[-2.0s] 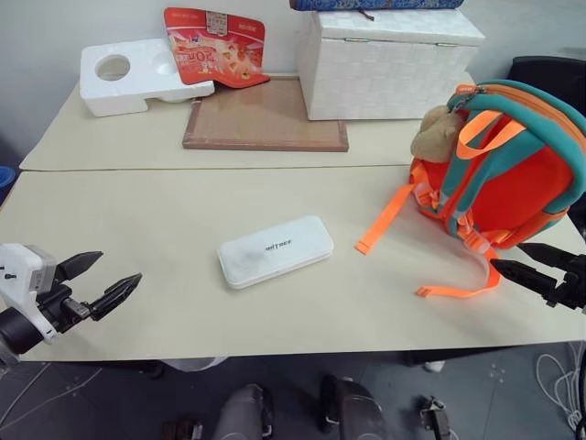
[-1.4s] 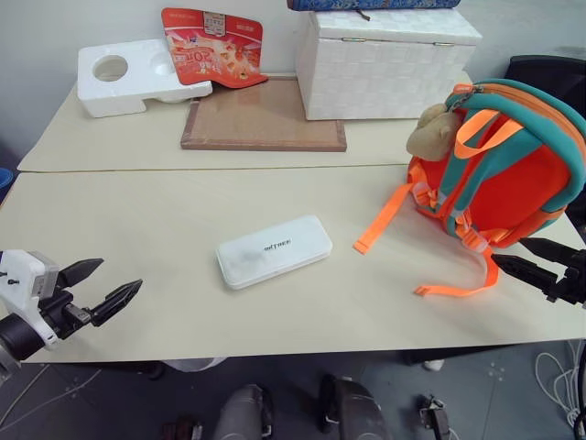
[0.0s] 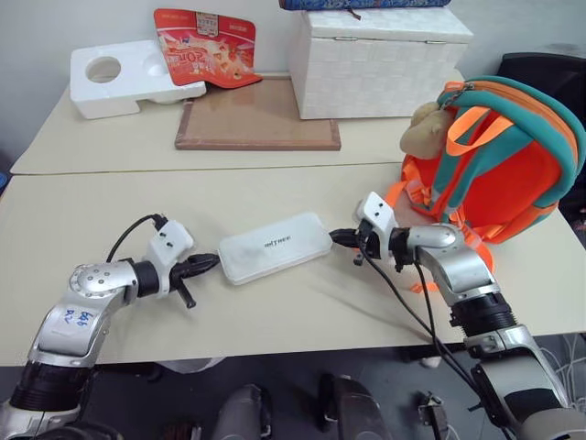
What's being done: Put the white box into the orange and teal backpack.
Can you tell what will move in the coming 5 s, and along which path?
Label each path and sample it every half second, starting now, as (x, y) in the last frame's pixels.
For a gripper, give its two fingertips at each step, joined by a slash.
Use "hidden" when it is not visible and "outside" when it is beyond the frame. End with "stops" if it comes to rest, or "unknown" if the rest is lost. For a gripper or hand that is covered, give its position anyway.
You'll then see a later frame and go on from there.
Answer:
white box: (275, 248) (276, 249) (277, 248) (277, 246) (273, 229) (261, 190) (266, 181) (264, 148) (282, 139) (317, 137) (338, 144)
orange and teal backpack: (494, 162) (494, 162) (494, 162) (494, 162) (494, 162) (494, 162) (494, 162) (483, 153) (478, 178) (468, 204) (466, 215)
beige plush keychain: (428, 133) (428, 133) (428, 133) (428, 133) (428, 133) (428, 133) (428, 133) (413, 122) (404, 156) (393, 194) (396, 212)
left gripper: (221, 260)/(219, 257) (219, 255)/(217, 251) (219, 254)/(209, 259) (250, 243)/(239, 252) (247, 232)/(237, 238) (228, 199)/(220, 205) (238, 191)/(230, 196) (231, 164)/(223, 168) (245, 155)/(236, 152) (275, 154)/(264, 143) (296, 159)/(286, 139)
right gripper: (329, 233)/(331, 237) (331, 247)/(333, 250) (332, 243)/(334, 247) (331, 240)/(333, 244) (358, 241)/(365, 240) (423, 240)/(443, 227) (415, 184)/(430, 186) (401, 174)/(418, 176) (413, 214)/(432, 207) (434, 259)/(454, 242) (442, 276)/(463, 257)

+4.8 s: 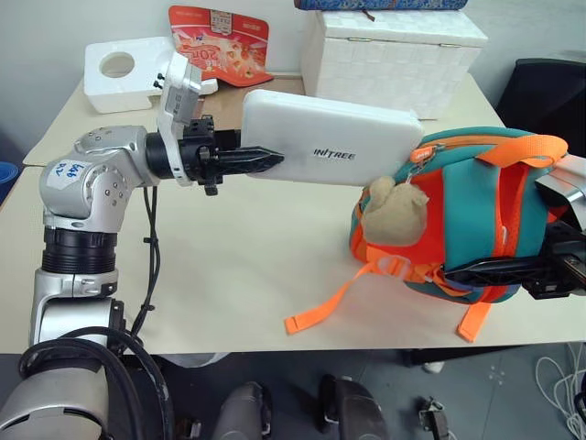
white box: (331, 139) (348, 151) (376, 161) (377, 168) (358, 146) (385, 181) (426, 192) hidden hidden hidden hidden
orange and teal backpack: (464, 214) (469, 216) (477, 220) (480, 224) (486, 228) (490, 226) (488, 227) (478, 224) stops
beige plush keychain: (394, 213) (399, 210) (404, 208) (403, 208) (422, 218) (425, 222) (419, 225) (395, 216) (387, 192) (385, 181) (385, 186)
left gripper: (285, 158)/(275, 140) (313, 161)/(303, 137) (346, 166)/(335, 142) (343, 174)/(332, 152) (309, 152)/(300, 135) (347, 186)/(340, 164) (396, 203)/(386, 179) (390, 232)/(398, 186) (373, 189)/(369, 137) (385, 197)/(382, 170) (387, 207)/(383, 167)
right gripper: (443, 274)/(464, 255) (440, 280)/(461, 259) (432, 286)/(455, 264) (434, 291)/(456, 269) (453, 293)/(474, 272) (476, 291)/(495, 272) (457, 287)/(477, 266) (431, 280)/(454, 259) (428, 283)/(451, 263) stops

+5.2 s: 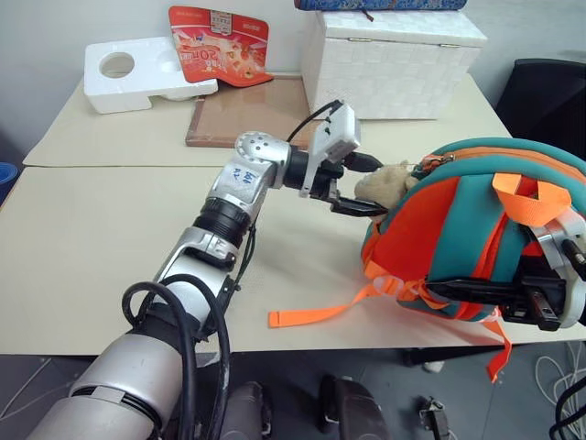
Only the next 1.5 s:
orange and teal backpack: (477, 228) (476, 228) (472, 212) (468, 217)
beige plush keychain: (385, 188) (345, 181) (331, 235) (327, 236)
left gripper: (388, 211)/(384, 166) (344, 181)/(342, 162) (331, 236)/(333, 223) (299, 244)/(299, 209)
right gripper: (426, 286)/(449, 266) (431, 286)/(452, 267) (439, 255)/(458, 243) (471, 289)/(490, 259)

